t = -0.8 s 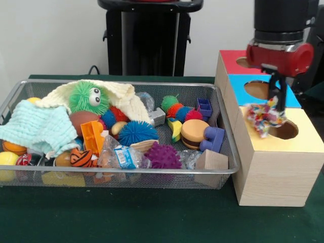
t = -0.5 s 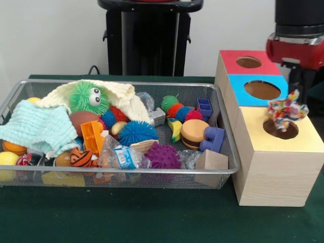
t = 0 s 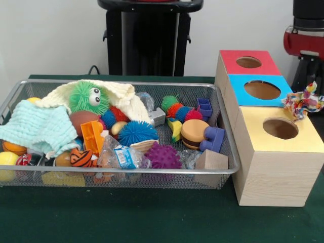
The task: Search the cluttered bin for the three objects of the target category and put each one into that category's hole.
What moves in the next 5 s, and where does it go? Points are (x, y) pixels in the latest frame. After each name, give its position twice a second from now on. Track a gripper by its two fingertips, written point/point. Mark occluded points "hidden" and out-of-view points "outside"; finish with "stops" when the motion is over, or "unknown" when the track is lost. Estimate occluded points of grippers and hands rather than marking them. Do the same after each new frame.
multicolored knotted rope toy: (303, 103) (272, 123) (259, 129) (259, 129) (263, 130) (274, 130) (283, 130) (282, 131) (278, 140) (278, 142) hidden
gripper: (309, 94)/(308, 94) (268, 123)/(268, 123) (251, 132)/(250, 132) (252, 132)/(252, 132) (256, 132)/(255, 132) (270, 133)/(270, 133) (278, 130)/(278, 130) (278, 130)/(277, 130) (275, 137)/(275, 137) (274, 139)/(274, 139) (283, 142)/(269, 137)

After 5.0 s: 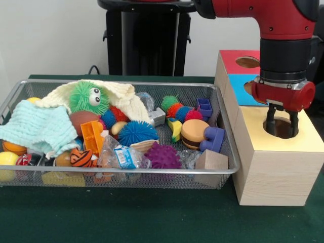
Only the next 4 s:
gripper: (283, 142)/(269, 137) (283, 141)/(269, 137) (269, 138)/(267, 137) (266, 132)/(266, 132) (280, 76)/(280, 76) (289, 38)/(289, 38) (245, 37)/(245, 37) (138, 54)/(138, 54) (58, 67)/(58, 67)

